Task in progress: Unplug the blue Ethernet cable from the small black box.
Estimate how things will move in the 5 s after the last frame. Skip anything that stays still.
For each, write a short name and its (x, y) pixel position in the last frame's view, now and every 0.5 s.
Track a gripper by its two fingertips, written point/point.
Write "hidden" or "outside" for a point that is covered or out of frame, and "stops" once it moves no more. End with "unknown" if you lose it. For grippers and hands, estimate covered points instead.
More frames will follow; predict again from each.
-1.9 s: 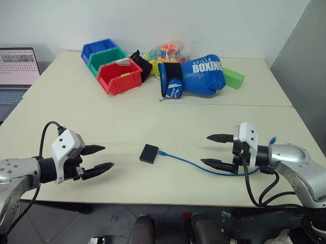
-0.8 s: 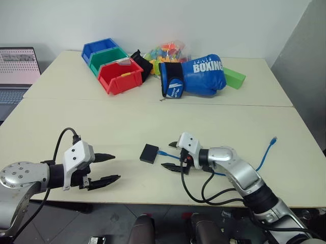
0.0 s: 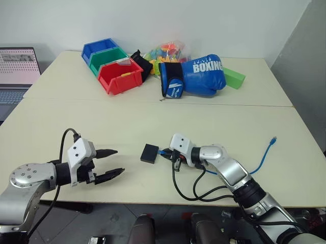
small black box: (150, 154) (147, 150) (147, 150) (147, 150) (147, 151) (147, 153) (147, 154) (147, 155) (148, 156) (149, 160) (149, 163)
blue Ethernet cable: (224, 169) (223, 164) (222, 163) (221, 161) (221, 161) (222, 163) (222, 165) (222, 165) (223, 168) (224, 170) (224, 172)
left gripper: (118, 151)/(125, 169) (133, 146)/(139, 157) (139, 146)/(144, 155) (145, 146)/(148, 152) (149, 147)/(151, 151) (150, 150)/(152, 155) (150, 152)/(152, 158) (150, 152)/(152, 158) (151, 154)/(153, 159) (151, 158)/(152, 163) (151, 160)/(152, 166)
right gripper: (162, 150)/(160, 154) (159, 142)/(159, 146) (159, 141)/(159, 145) (158, 139)/(159, 144) (157, 139)/(159, 146) (160, 142)/(159, 152) (160, 144)/(158, 157) (160, 145)/(158, 156) (160, 150)/(158, 155) (161, 154)/(159, 159) (162, 157)/(160, 162)

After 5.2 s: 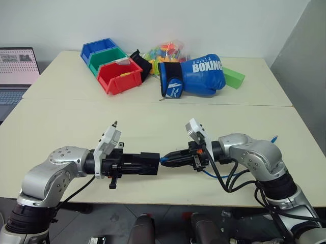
small black box: (150, 164) (149, 164) (150, 164) (150, 162) (150, 160) (150, 160) (150, 161) (148, 163) (140, 155) (139, 141) (128, 132)
blue Ethernet cable: (225, 173) (225, 173) (225, 173) (225, 171) (225, 169) (225, 169) (226, 168) (228, 167) (233, 163) (237, 154) (237, 154)
left gripper: (151, 161)/(152, 167) (151, 161)/(152, 167) (151, 162)/(152, 168) (151, 160)/(152, 166) (151, 157)/(152, 163) (151, 158)/(152, 163) (151, 159)/(152, 164) (149, 160)/(151, 166) (142, 153)/(144, 158) (139, 140)/(143, 145) (123, 138)/(132, 143)
right gripper: (162, 158)/(160, 163) (163, 157)/(162, 164) (164, 154)/(163, 164) (164, 151)/(162, 162) (162, 152)/(160, 161) (162, 153)/(160, 160) (163, 155)/(161, 160) (170, 155)/(168, 159) (179, 136)/(178, 139) (192, 115)/(189, 118) (186, 120)/(182, 128)

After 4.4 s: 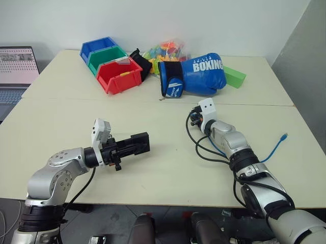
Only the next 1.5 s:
small black box: (141, 143) (130, 134) (120, 125) (112, 117)
left gripper: (143, 141)/(145, 146) (127, 138)/(134, 144) (111, 136)/(123, 142) (98, 133)/(114, 140)
right gripper: (193, 114)/(191, 116) (187, 119)/(183, 126) (182, 124)/(176, 136) (186, 129)/(177, 143)

